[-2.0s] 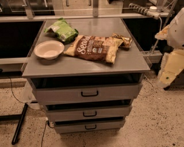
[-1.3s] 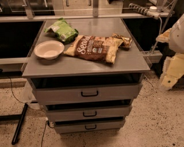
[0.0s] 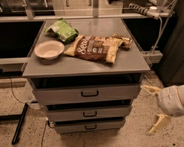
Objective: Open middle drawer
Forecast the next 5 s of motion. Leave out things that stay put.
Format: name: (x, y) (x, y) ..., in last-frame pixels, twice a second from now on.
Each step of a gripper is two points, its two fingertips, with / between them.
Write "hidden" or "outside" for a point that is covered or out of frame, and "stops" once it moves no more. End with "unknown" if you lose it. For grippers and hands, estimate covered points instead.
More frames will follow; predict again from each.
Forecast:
robot gripper: (141, 86)/(148, 134) (138, 88)/(146, 137) (128, 94)/(136, 142) (118, 102)/(124, 146) (118, 101)/(121, 140) (118, 99)/(121, 135) (116, 101)/(117, 135) (113, 102)/(114, 134) (114, 101)/(114, 132) (118, 100)/(116, 129) (121, 100)/(118, 127)

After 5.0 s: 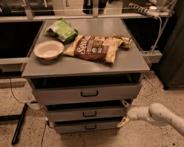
robot gripper: (121, 100)/(118, 127) (120, 100)/(117, 126) (118, 100)/(116, 126) (116, 100)/(116, 127) (115, 100)/(116, 127) (114, 101)/(115, 126) (113, 101)/(113, 124) (112, 103)/(112, 119) (113, 107)/(112, 117) stops

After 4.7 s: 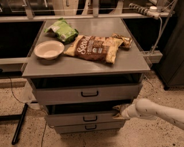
grey drawer with black handle: (89, 113) (89, 113) (89, 113) (89, 114) (89, 115) (89, 116) (89, 117) (89, 117) (89, 118) (90, 118) (90, 119)
robot gripper: (113, 108)/(112, 117) (113, 106)/(113, 119) (112, 105)/(113, 121) (115, 106)/(116, 128) (115, 110)/(115, 124) (114, 114)/(115, 123) (115, 116)/(115, 124) (115, 117)/(115, 124) (114, 116)/(116, 128) (113, 116)/(116, 131) (114, 119)/(116, 128)

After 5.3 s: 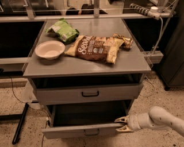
grey drawer with black handle: (90, 120) (89, 121) (89, 123) (90, 123) (90, 123) (90, 123) (90, 125) (90, 126) (90, 127) (90, 129) (90, 130)
robot gripper: (115, 121)/(116, 129) (115, 123)/(116, 131) (116, 126)/(117, 134) (116, 126)/(119, 137) (115, 125)/(120, 141) (116, 126)/(121, 142) (117, 130)/(118, 138) (118, 132)/(119, 140) (119, 135)/(120, 143) (120, 138)/(121, 145) (120, 140)/(122, 146)

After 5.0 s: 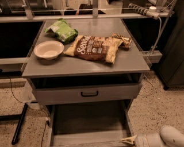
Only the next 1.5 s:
robot gripper: (120, 140)/(122, 146) (121, 143)/(122, 146) stops

